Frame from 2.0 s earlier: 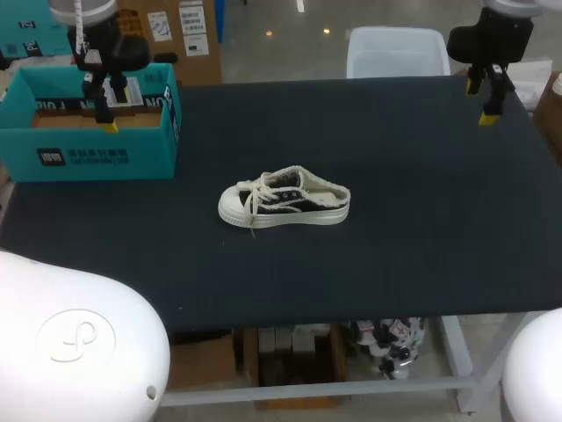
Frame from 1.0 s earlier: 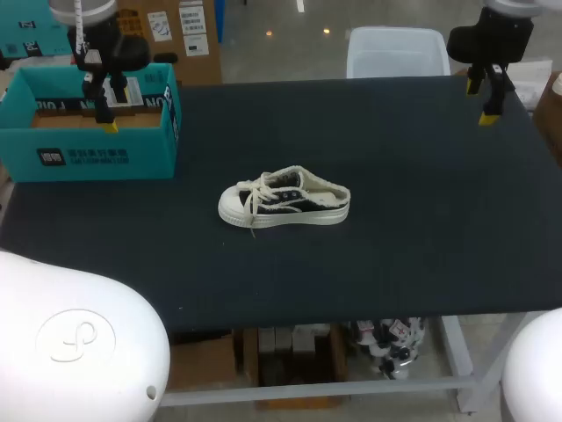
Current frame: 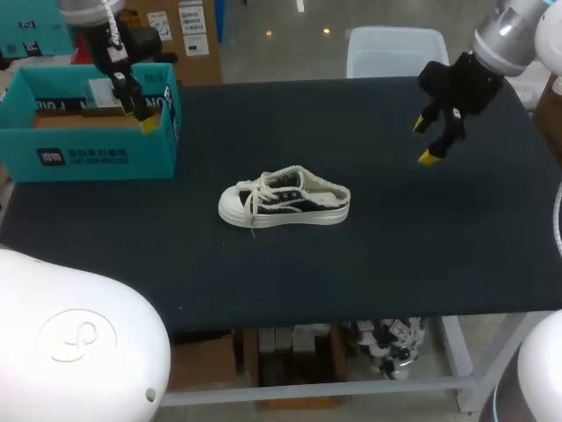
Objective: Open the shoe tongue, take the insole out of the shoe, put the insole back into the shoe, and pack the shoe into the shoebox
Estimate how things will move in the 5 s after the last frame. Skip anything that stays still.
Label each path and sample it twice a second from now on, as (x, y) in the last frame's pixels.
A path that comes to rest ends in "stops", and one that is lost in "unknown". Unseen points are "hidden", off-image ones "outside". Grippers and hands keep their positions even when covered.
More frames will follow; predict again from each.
robot's left gripper: (139, 114) (159, 126) (162, 124) (194, 128) (213, 137) (225, 140) (232, 143) (243, 147) (267, 153) (288, 162) (292, 177)
robot's right gripper: (423, 142) (394, 166) (393, 168) (373, 184) (355, 195) (344, 202) (334, 206) stops

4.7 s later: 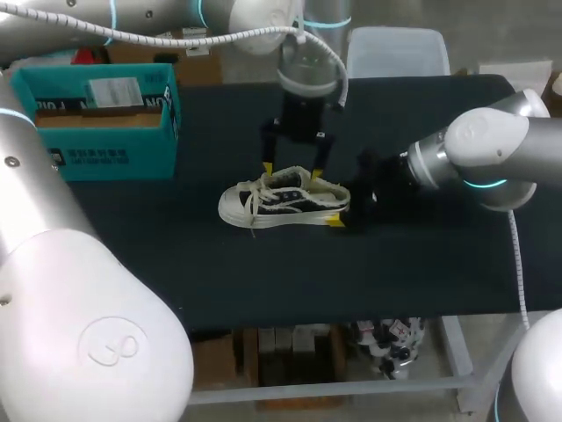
robot's left gripper: (291, 169) (291, 182) (291, 186) (281, 177) (247, 169) (240, 170) (245, 157) (252, 145) (267, 135) (281, 152) (289, 171)

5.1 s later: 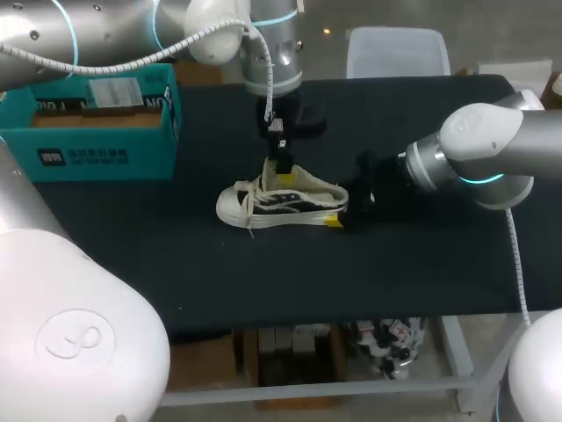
robot's left gripper: (288, 176) (290, 194) (290, 205) (291, 210) (290, 210) (289, 204) (290, 202) (290, 199) (290, 195) (292, 192) (297, 191)

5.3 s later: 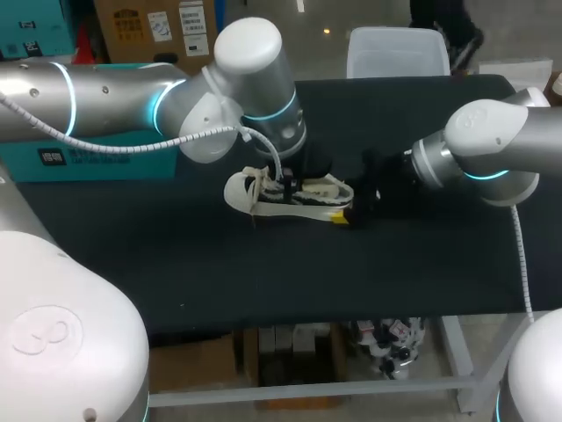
blue and white insole: (290, 196) (292, 189) (292, 188) (291, 191) (291, 193) (292, 188) (295, 179) (300, 159) (301, 140) (285, 125) (254, 127)
robot's left gripper: (302, 190) (313, 175) (314, 167) (313, 174) (313, 189) (316, 183) (314, 170) (317, 150) (318, 130) (303, 119) (269, 122)
robot's right gripper: (338, 205) (338, 205) (336, 206) (336, 206) (336, 206) (336, 206) (335, 207) (335, 207) (335, 207) (353, 203) (352, 173)

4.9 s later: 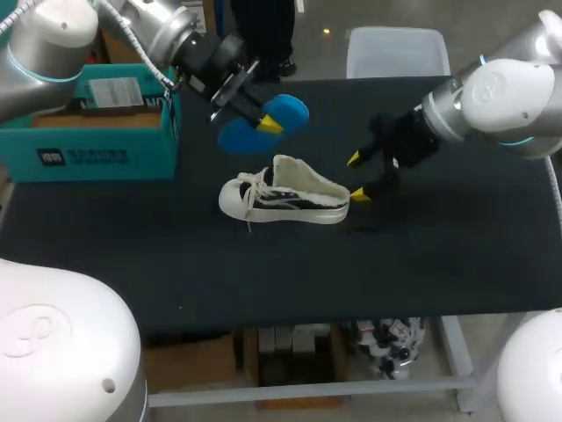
black and white canvas shoe: (284, 194) (284, 194) (284, 194) (284, 194) (284, 194) (285, 193) (288, 193) (293, 201) (296, 212) (299, 218) (300, 219)
blue and white insole: (263, 126) (218, 133) (184, 139) (167, 149) (157, 156) (160, 156) (176, 147) (202, 138) (217, 136) (223, 141) (228, 150)
robot's left gripper: (280, 120) (232, 125) (201, 132) (185, 140) (176, 146) (177, 149) (192, 143) (216, 136) (222, 136) (225, 142) (227, 147)
robot's right gripper: (357, 178) (330, 152) (308, 147) (299, 160) (294, 166) (294, 167) (303, 166) (307, 178) (310, 192) (317, 199) (320, 201)

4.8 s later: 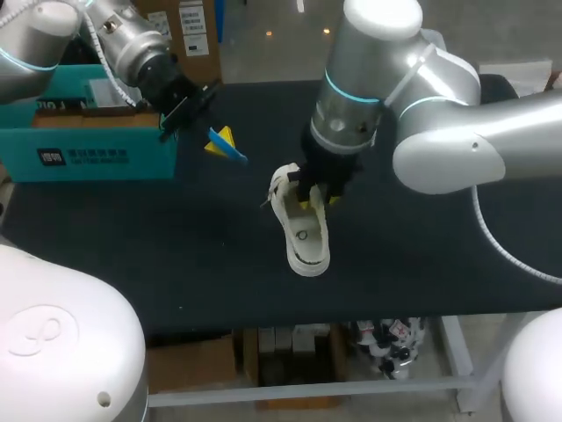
blue and white insole: (227, 146) (231, 156) (232, 156) (232, 156) (250, 167) (261, 164) (271, 183) (280, 193) (288, 202) (292, 207) (295, 210)
robot's left gripper: (227, 145) (232, 155) (232, 155) (232, 155) (249, 165) (261, 163) (269, 182) (282, 194) (288, 200) (291, 207) (292, 210)
robot's right gripper: (319, 200) (321, 202) (319, 197) (335, 193) (335, 194) (339, 194) (320, 203) (316, 202) (318, 213) (319, 216) (314, 213)

